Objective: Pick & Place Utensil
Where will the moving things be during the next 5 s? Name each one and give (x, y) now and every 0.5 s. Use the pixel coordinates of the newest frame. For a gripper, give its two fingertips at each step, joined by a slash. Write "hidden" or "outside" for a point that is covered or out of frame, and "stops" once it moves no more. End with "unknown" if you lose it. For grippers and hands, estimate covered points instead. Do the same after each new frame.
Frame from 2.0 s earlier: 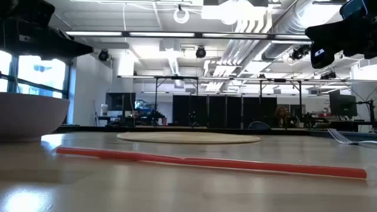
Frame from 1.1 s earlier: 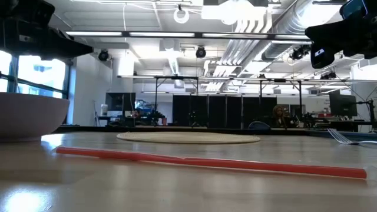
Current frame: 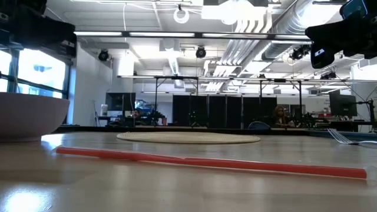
robot's left gripper: (72, 26)/(72, 26) (79, 23)/(78, 22) (90, 50)/(75, 33) (92, 40)/(74, 19) (36, 4)/outside (6, 28)/outside (24, 42)/outside (27, 70)/(3, 63) (33, 102)/(22, 103) (25, 109)/(16, 111) (13, 112)/(9, 112)

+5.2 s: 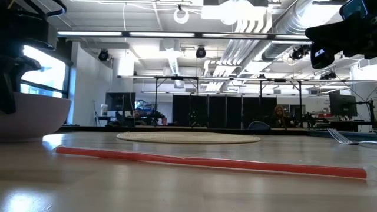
lilac bowl: (24, 116) (35, 113) (75, 94) (124, 96) (174, 103) (185, 116) (186, 120) stops
robot's left gripper: (13, 111)/(10, 112) (14, 110)/(13, 110) (63, 85)/(63, 85) (139, 82)/(139, 82) (182, 97)/(182, 97) (182, 119)/(182, 119) (184, 119)/(184, 119) (185, 118)/(184, 118) (184, 103)/(182, 102) (166, 91)/(165, 85) (130, 41)/(119, 30)

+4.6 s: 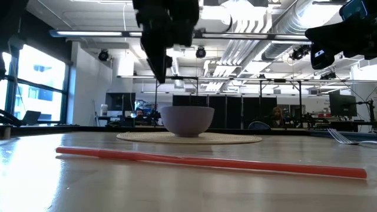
red ribbed cup: hidden hidden hidden hidden hidden hidden hidden hidden hidden (7, 84) (9, 96)
robot's left gripper: (161, 84)/(160, 77) (112, 34)/(97, 22) (19, 12)/outside outside outside outside outside outside outside (35, 52)/(8, 45) outside

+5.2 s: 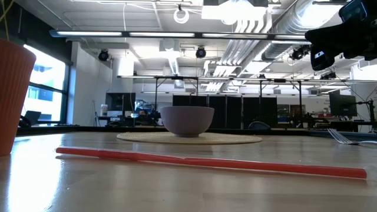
red ribbed cup: (9, 96) (9, 96) (9, 96) (9, 96) (11, 93) (28, 87) (96, 84) (169, 71) (190, 94) (192, 107) (192, 112)
robot's left gripper: outside outside outside outside (14, 106)/outside (31, 92)/outside (110, 89)/(110, 86) (174, 80)/(181, 71) (194, 100)/(206, 96) (189, 114)/(203, 114) (186, 118)/(205, 118)
robot's right gripper: (307, 35)/(306, 35) (307, 35)/(306, 35) (307, 35)/(306, 35) (306, 35)/(306, 35) (307, 35)/(306, 35) (307, 35)/(306, 35) (306, 35)/(306, 35) (307, 35)/(306, 35) (307, 35)/(307, 36) (307, 33)/(307, 33) (307, 24)/(307, 25)

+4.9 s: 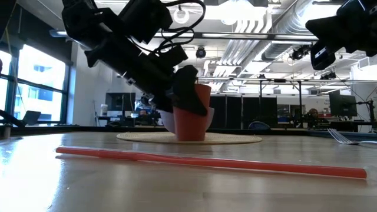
red ribbed cup: (191, 112) (193, 111) (195, 111) (196, 110) (196, 110) (194, 110) (188, 110) (183, 109) (180, 105) (183, 91) (207, 55)
robot's left gripper: (188, 117)/(205, 117) (191, 124)/(203, 127) (174, 114)/(182, 116) (149, 85)/(152, 87) (130, 97)/(129, 101) (126, 99)/(125, 103) (125, 100)/(124, 104) (125, 99)/(124, 104) (126, 99)/(125, 103) (121, 94)/(120, 100) (113, 103)/(114, 112)
robot's right gripper: (307, 24)/(307, 24) (307, 24)/(307, 25) (302, 32)/(301, 33) (281, 60)/(279, 62) (239, 81)/(234, 85) (212, 107)/(210, 107) (189, 114)/(189, 114) (179, 98)/(179, 102) (163, 106)/(166, 107) (164, 78)/(166, 84) (198, 49)/(206, 56)

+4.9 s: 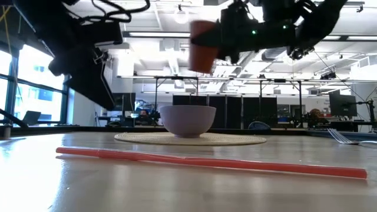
red ribbed cup: (204, 47) (221, 89) (224, 111) (224, 116) stops
robot's left gripper: (113, 102)/(113, 110) (115, 103)/(116, 111) (117, 102)/(118, 110) (117, 102)/(118, 110) (117, 102)/(118, 110) (117, 102)/(117, 110) (117, 102)/(118, 110) (117, 101)/(118, 109) (115, 86)/(115, 91) (113, 79)/(111, 81) (116, 71)/(116, 71)
robot's right gripper: (191, 41)/(197, 50) (210, 87)/(218, 91) (210, 110)/(219, 113) (212, 115)/(221, 117) (211, 116)/(221, 119) (214, 118)/(222, 120) (225, 128)/(234, 127) (242, 119)/(250, 119) (231, 92)/(235, 96) (168, 101)/(178, 108) (103, 143)/(126, 140)

